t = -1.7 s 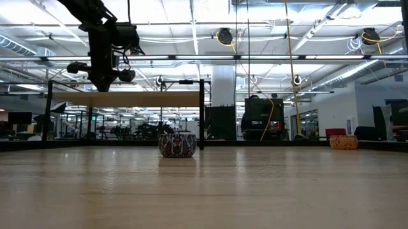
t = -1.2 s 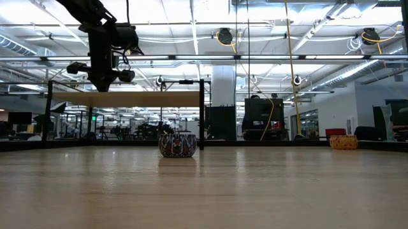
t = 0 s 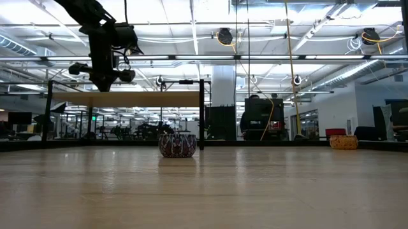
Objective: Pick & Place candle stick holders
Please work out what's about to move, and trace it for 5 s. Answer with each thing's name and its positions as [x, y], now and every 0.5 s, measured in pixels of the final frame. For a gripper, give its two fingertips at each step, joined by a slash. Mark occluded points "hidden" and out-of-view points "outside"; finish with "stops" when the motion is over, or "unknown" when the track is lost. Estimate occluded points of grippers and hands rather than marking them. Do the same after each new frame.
robot's left gripper: [108, 97]/[108, 97] [112, 90]/[112, 90] [108, 84]/[108, 84] [102, 94]/[102, 94] [103, 94]/[103, 94] [103, 97]/[103, 97] stops

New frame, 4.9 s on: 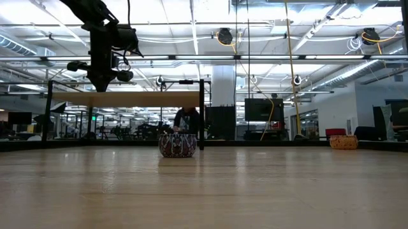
robot's left gripper: [104, 97]/[104, 97] [104, 97]/[104, 97] [104, 97]/[104, 97] [105, 97]/[105, 97] [104, 97]/[104, 97] [109, 98]/[109, 98] [109, 75]/[109, 75] [106, 49]/[106, 49] [104, 23]/[104, 23] outside outside

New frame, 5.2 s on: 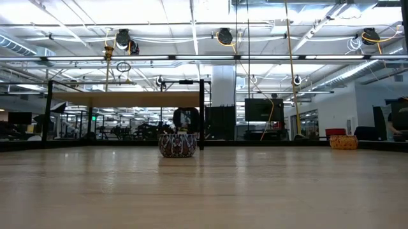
robot's left gripper: outside outside outside outside outside [131, 4]/[131, 3] [139, 14]/[140, 13] [136, 11]/[137, 8] [133, 6]/[133, 3] stops
robot's right gripper: outside outside outside [344, 30]/[352, 36] [362, 90]/[379, 87] [340, 118]/[365, 111] [334, 126]/[360, 120] [338, 137]/[364, 129] [335, 146]/[363, 140] [330, 147]/[358, 142] [333, 150]/[357, 147]

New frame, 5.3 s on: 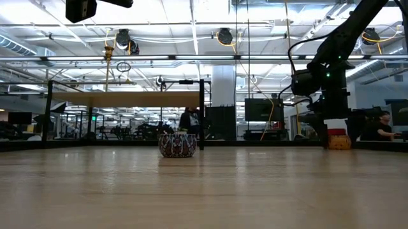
orange patterned candle holder: [339, 142] [314, 122] [275, 65] [245, 21] [219, 6] [190, 21] [161, 36] [175, 64] [177, 68] [180, 82] [182, 83]
robot's left gripper: [132, 5]/[132, 3] [133, 6]/[133, 4] [139, 2]/outside outside outside outside outside outside outside stops
robot's right gripper: [330, 150]/[354, 148] [300, 122]/[321, 129] [259, 60]/[271, 81] outside/[242, 22] outside [160, 9]/[172, 36] [153, 34]/[167, 52] [167, 62]/[181, 74] [170, 68]/[181, 75] [172, 86]/[184, 91] [178, 88]/[191, 95]

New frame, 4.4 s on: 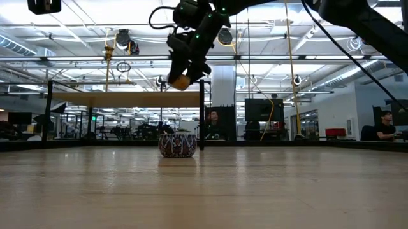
robot's left gripper: outside outside outside outside outside outside outside [175, 11]/[175, 10] [170, 59]/[179, 54] [169, 72]/[187, 65] [170, 79]/[188, 73]
robot's right gripper: [172, 85]/[183, 91] [178, 88]/[191, 95] [177, 88]/[190, 94] [174, 86]/[187, 93] [171, 84]/[184, 91] [166, 40]/[180, 53] outside outside outside outside outside

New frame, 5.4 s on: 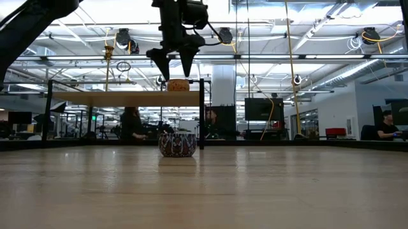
orange patterned candle holder: [178, 86] [178, 86] [178, 86] [177, 86] [177, 86] [176, 86] [175, 86] [170, 86] [165, 86] [140, 77] [108, 66]
robot's left gripper: [167, 81]/[186, 76] [169, 81]/[187, 76] [170, 87]/[188, 83] [166, 87]/[184, 84] [166, 88]/[184, 85] [164, 94]/[178, 92] [164, 94]/[180, 92] [165, 95]/[180, 93] [154, 93]/[170, 91] [145, 73]/[163, 69] [95, 73]/[117, 72]

